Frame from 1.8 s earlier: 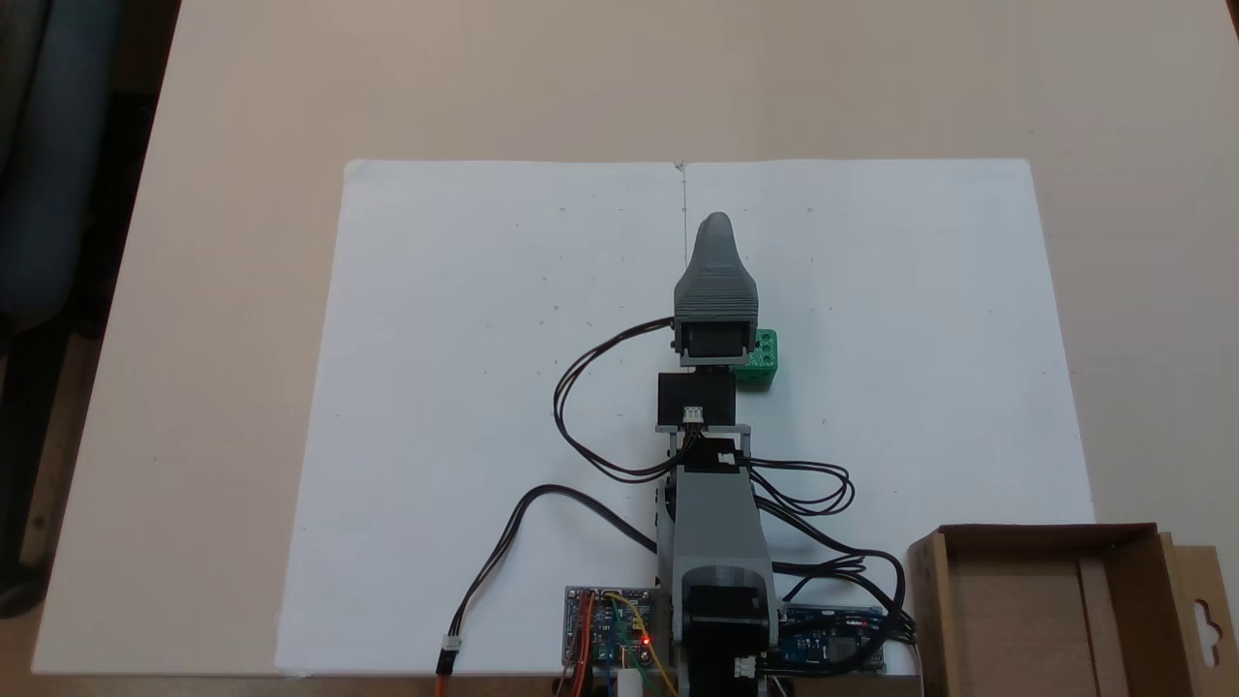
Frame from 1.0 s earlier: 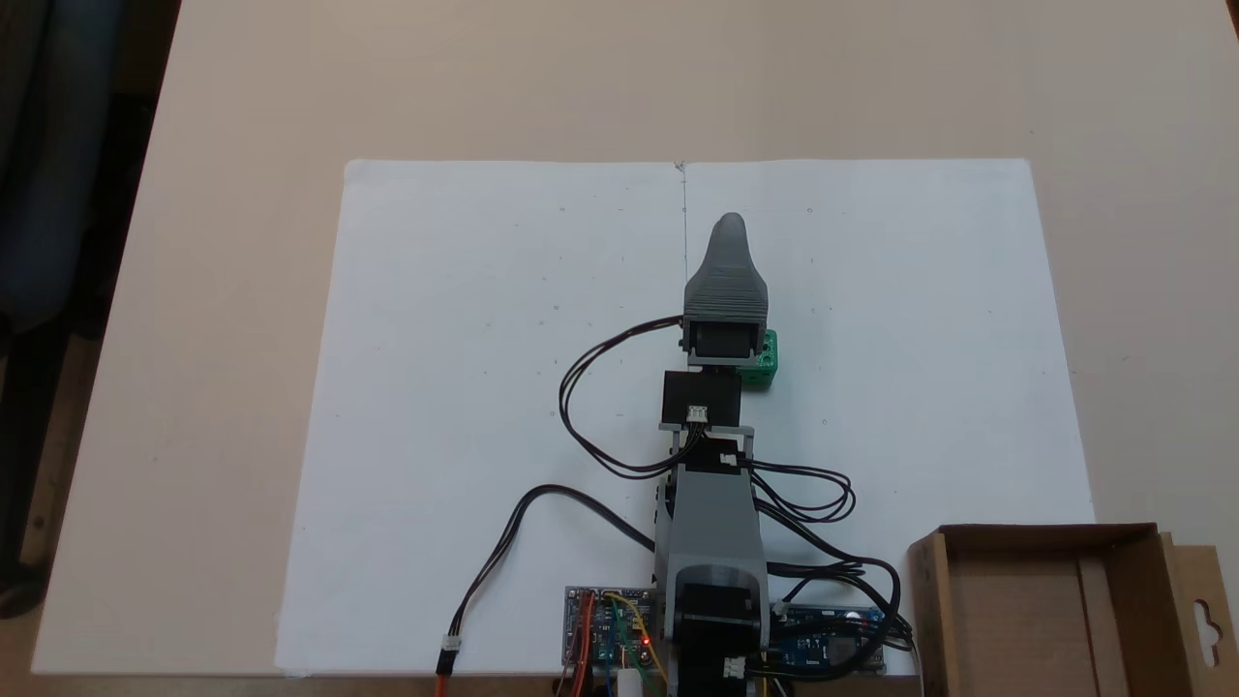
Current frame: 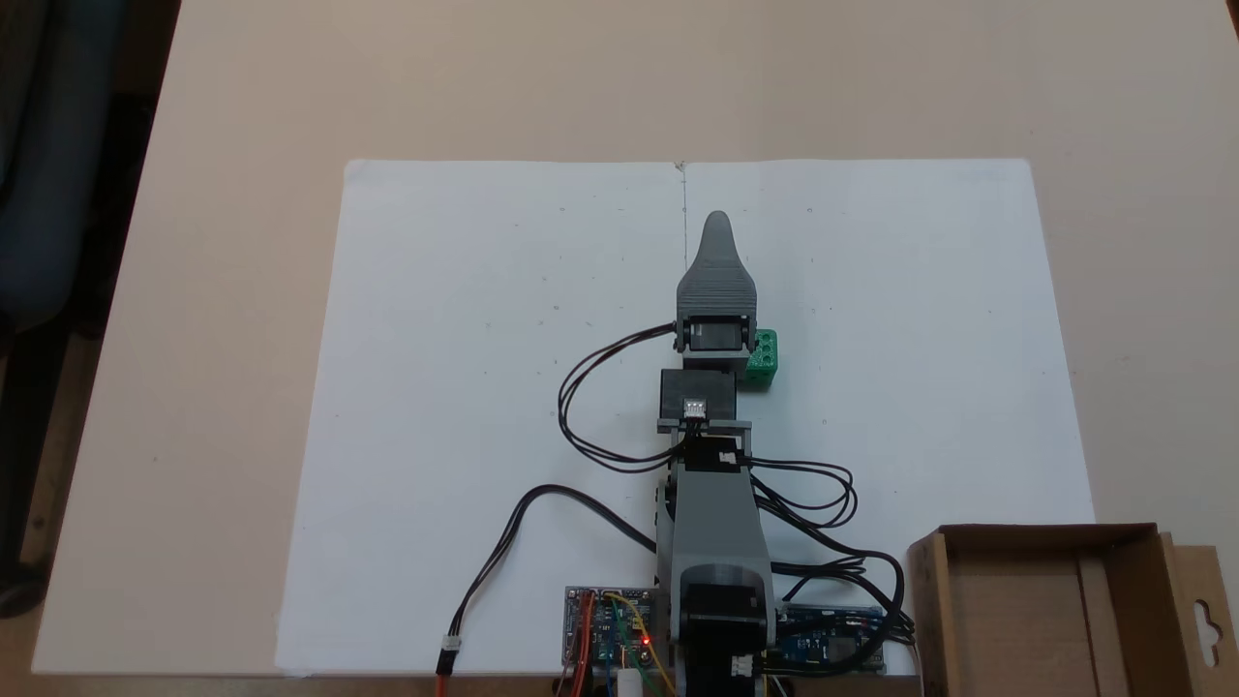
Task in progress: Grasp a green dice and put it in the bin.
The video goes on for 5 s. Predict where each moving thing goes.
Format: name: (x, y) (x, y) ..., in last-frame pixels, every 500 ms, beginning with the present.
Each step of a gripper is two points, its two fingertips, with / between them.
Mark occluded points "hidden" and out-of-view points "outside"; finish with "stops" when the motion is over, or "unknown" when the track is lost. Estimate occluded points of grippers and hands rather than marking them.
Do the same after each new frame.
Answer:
gripper: (711, 209)/(707, 228) (704, 120)/(707, 177) (673, 194)/(683, 267) (686, 265)/(700, 341) (727, 231)/(733, 306) (757, 243)/(755, 318) (756, 242)/(755, 317) (746, 284)/(744, 357) (743, 248)/(743, 322) (741, 264)/(742, 334) (750, 255)/(749, 325)

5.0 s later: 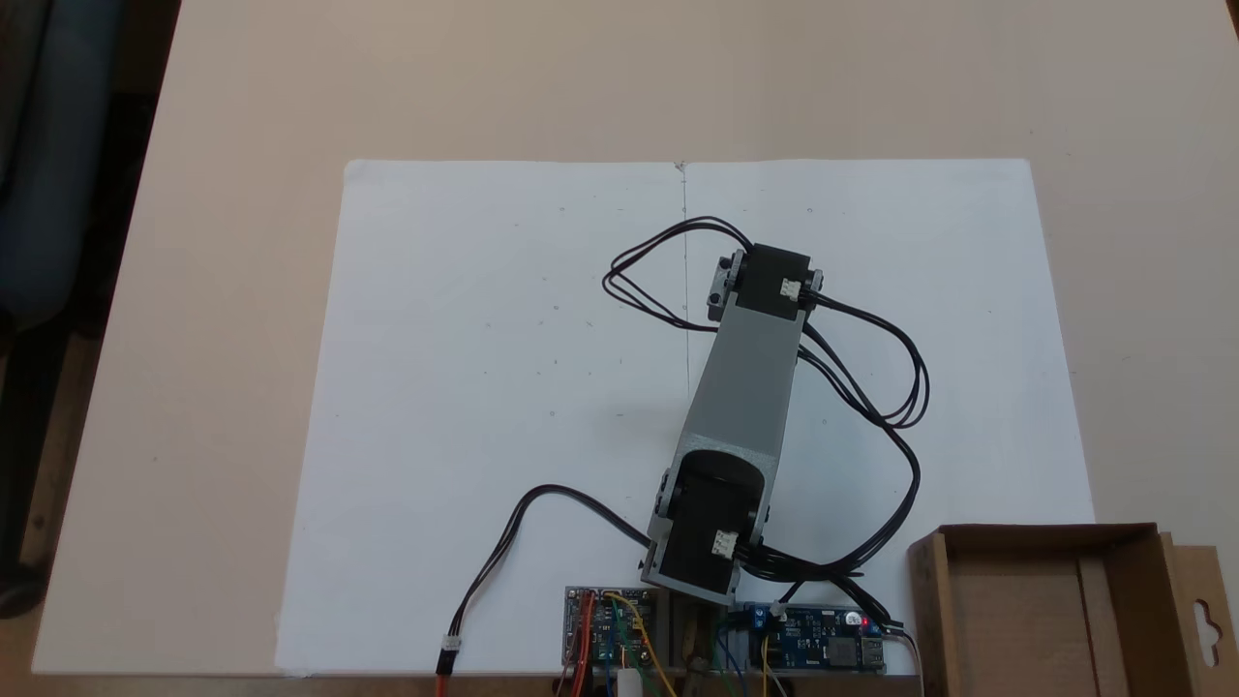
gripper: (750, 255)/(749, 325) (747, 265)/(746, 333) (745, 266)/(746, 334) (743, 271)/(747, 337) (751, 279)/(754, 344) (748, 288)/(751, 351) (750, 283)/(753, 344) (752, 300)/(754, 342) (750, 312)/(752, 344) (818, 221)/(813, 257) (1079, 344)/(1045, 372)

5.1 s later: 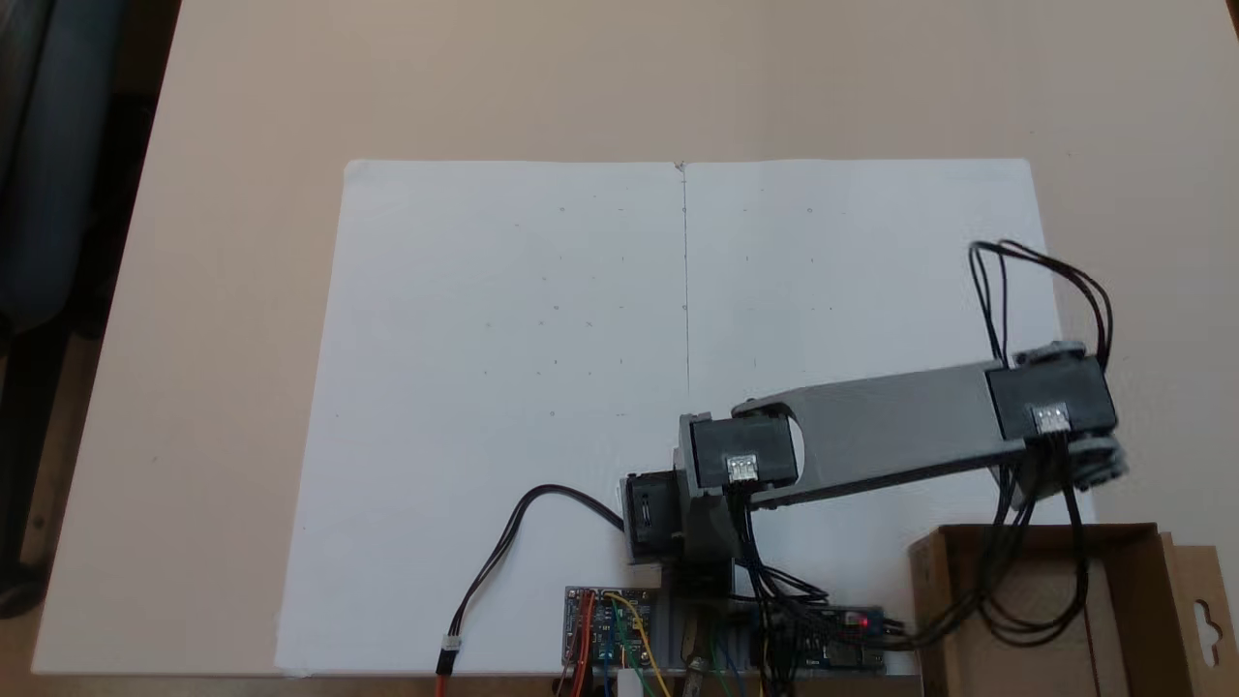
gripper: (1111, 406)/(1071, 428) (1143, 586)/(1096, 590) (1192, 541)/(1102, 556) (999, 120)/(948, 193) (694, 99)/(694, 174) (699, 124)/(696, 191) (697, 194)/(694, 248) (700, 230)/(696, 272) (713, 218)/(707, 237) (728, 227)/(722, 230) (728, 227)/(722, 230)

